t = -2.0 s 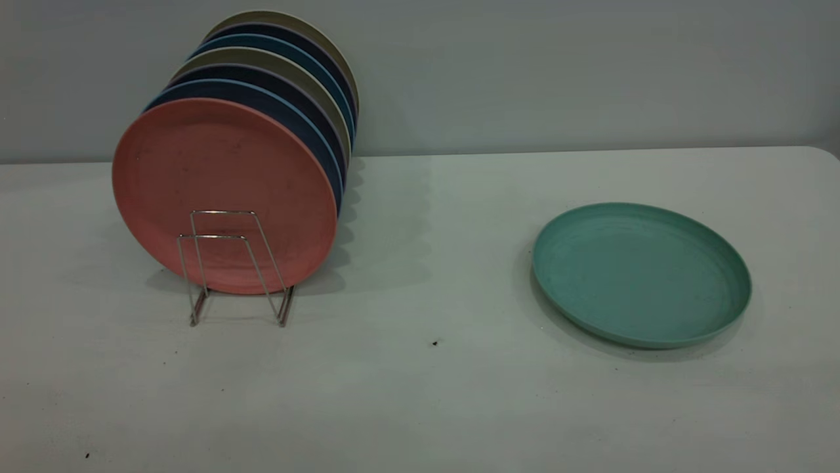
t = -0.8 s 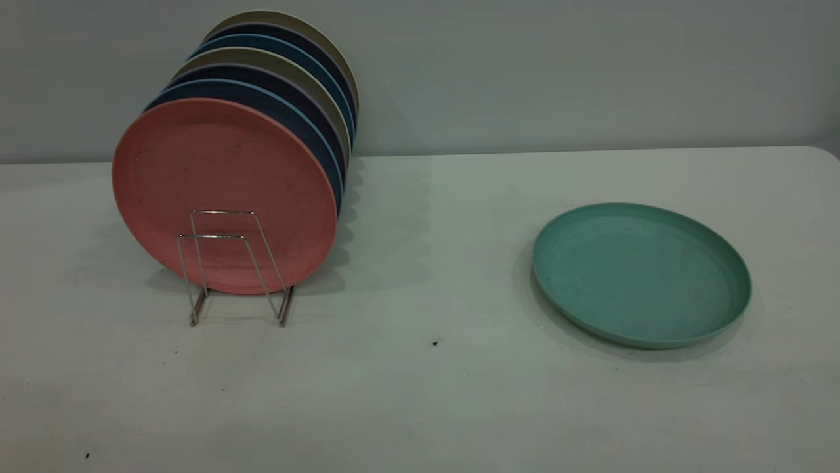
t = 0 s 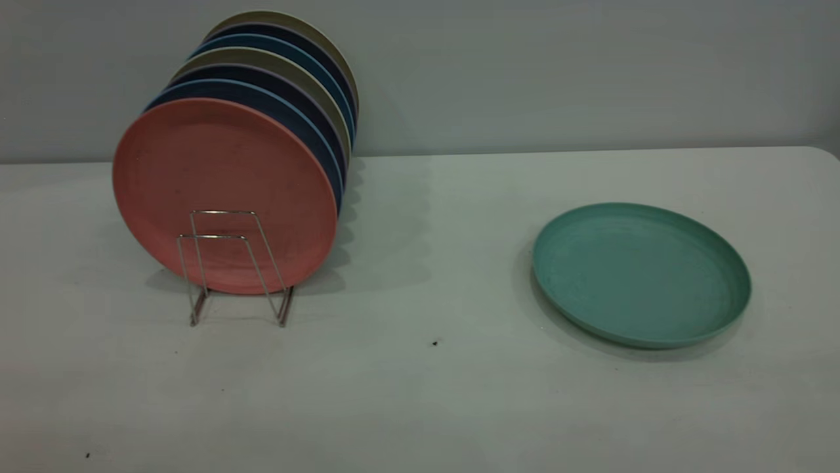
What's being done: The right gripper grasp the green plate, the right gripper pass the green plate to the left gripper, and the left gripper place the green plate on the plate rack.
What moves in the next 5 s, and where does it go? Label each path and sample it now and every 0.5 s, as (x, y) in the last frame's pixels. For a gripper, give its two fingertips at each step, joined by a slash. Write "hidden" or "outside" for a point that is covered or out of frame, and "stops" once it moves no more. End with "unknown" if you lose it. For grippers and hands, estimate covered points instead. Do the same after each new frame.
green plate: (642, 275) (642, 275) (642, 275) (642, 275) (642, 275) (642, 275) (625, 285) (575, 297) (528, 273) (493, 262) (457, 258)
robot's left gripper: outside outside outside (117, 107)/(169, 111) (242, 161)/(293, 165) (244, 149)/(295, 152) (245, 149)/(296, 152) (294, 201)/(346, 195) (326, 243)/(379, 230) (331, 241)/(380, 225) (334, 238)/(377, 224)
robot's right gripper: outside outside (834, 131)/outside (742, 207)/(794, 215) (758, 235)/(798, 255) (734, 275)/(765, 293) (698, 289)/(716, 297) (654, 292)/(655, 292) (607, 241)/(608, 241) (568, 244)/(569, 244) (539, 231)/(539, 231)

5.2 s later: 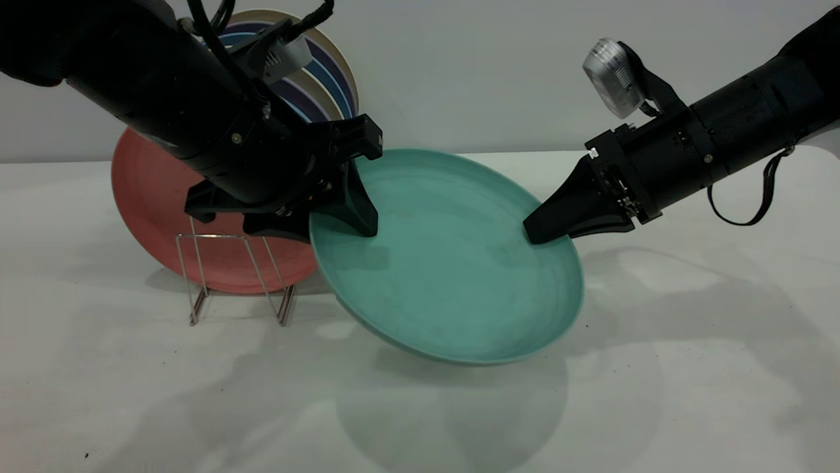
green plate: (446, 256) (453, 265) (442, 273) (291, 150) (160, 100) (112, 75) (157, 114) (162, 128) (189, 178) (206, 210) (209, 221)
robot's left gripper: (338, 236)/(373, 225) (355, 234)/(361, 231) (353, 232)/(359, 230) (226, 65)/(230, 67) outside outside (167, 19)/(165, 27) (174, 38)/(172, 46) (186, 74)/(183, 86) (188, 63)/(183, 100) outside
robot's right gripper: (533, 232)/(534, 233) (534, 233)/(535, 234) (523, 148)/(551, 167) outside (770, 34)/(778, 60) outside outside outside outside outside outside

